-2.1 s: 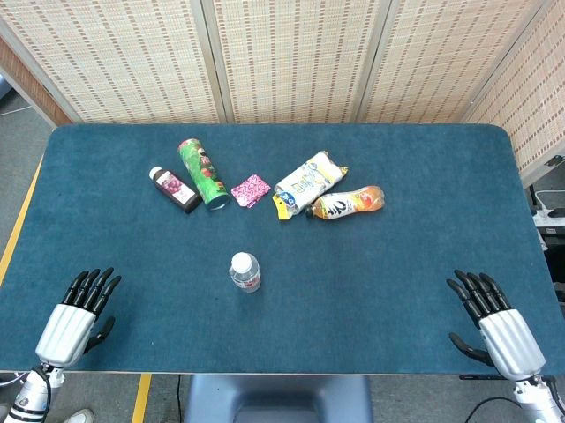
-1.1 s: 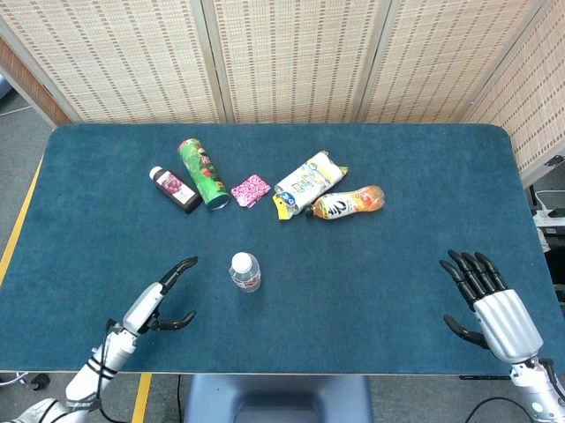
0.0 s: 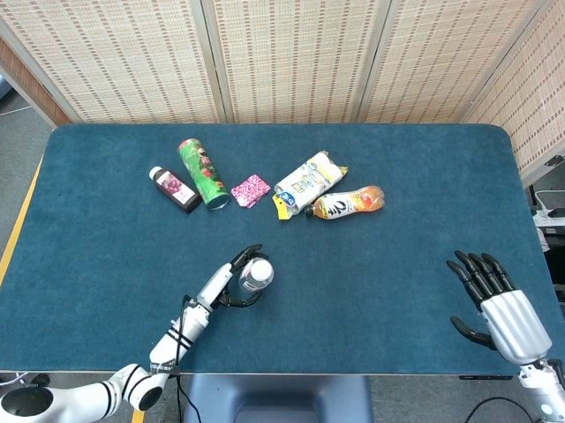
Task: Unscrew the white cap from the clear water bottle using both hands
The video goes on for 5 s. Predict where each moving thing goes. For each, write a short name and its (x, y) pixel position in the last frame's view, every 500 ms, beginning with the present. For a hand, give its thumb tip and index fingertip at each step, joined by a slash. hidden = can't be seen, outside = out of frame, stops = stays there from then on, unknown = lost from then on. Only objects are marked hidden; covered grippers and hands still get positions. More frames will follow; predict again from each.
clear water bottle: (255, 276) (256, 272) (265, 272) (274, 271) (278, 272) (281, 273) (285, 276) stops
white bottle cap: (261, 271) (259, 258) (268, 258) (279, 259) (280, 261) (281, 263) (287, 265) (290, 263) (291, 264) stops
left robot hand: (260, 293)/(267, 256) (264, 284)/(256, 250) (274, 284)/(266, 248) (284, 283)/(278, 247) (288, 284)/(281, 247) (291, 287)/(284, 249) (295, 290)/(286, 254) (296, 289)/(288, 252) stops
right robot hand: (451, 317)/(447, 262) (407, 301)/(388, 250) (350, 281)/(323, 238) (313, 279)/(289, 241) (302, 282)/(281, 244) (299, 285)/(279, 247) (295, 287)/(275, 251) (309, 279)/(287, 241) (310, 285)/(289, 249) (303, 294)/(281, 257) (303, 284)/(281, 248)

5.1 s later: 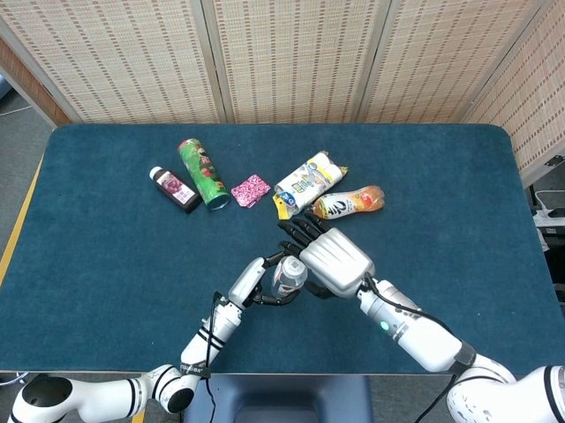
clear water bottle: (289, 278) (289, 279) (289, 280) (290, 280) (290, 278) (289, 275) (264, 257) (254, 258) (252, 263) (252, 264) (267, 261)
white bottle cap: (294, 267) (295, 269) (296, 270) (296, 270) (296, 266) (301, 259) (349, 250) (353, 262) (348, 276) (348, 283) (348, 283)
left robot hand: (299, 290)/(290, 253) (299, 292)/(291, 254) (299, 293)/(292, 255) (300, 294)/(292, 256) (301, 293)/(292, 255) (298, 291)/(291, 254) (275, 266)/(273, 237) (265, 269)/(263, 237) (262, 274)/(260, 235) (261, 277)/(256, 230) (260, 279)/(255, 231)
right robot hand: (304, 281)/(281, 245) (303, 280)/(285, 251) (305, 277)/(286, 251) (304, 277)/(284, 250) (303, 274)/(284, 248) (306, 268)/(289, 243) (355, 260)/(341, 236) (359, 272)/(345, 250) (356, 282)/(340, 259) (356, 286)/(335, 255) (359, 284)/(332, 245)

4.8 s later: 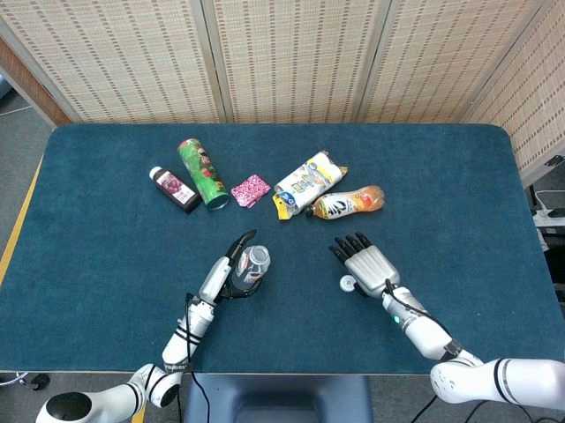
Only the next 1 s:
clear water bottle: (252, 267) (290, 251) (280, 254)
left robot hand: (261, 279)/(256, 231) (259, 279)/(252, 230) (236, 282)/(232, 230)
right robot hand: (356, 286)/(330, 248) (363, 283)/(335, 241) (374, 275)/(350, 233)

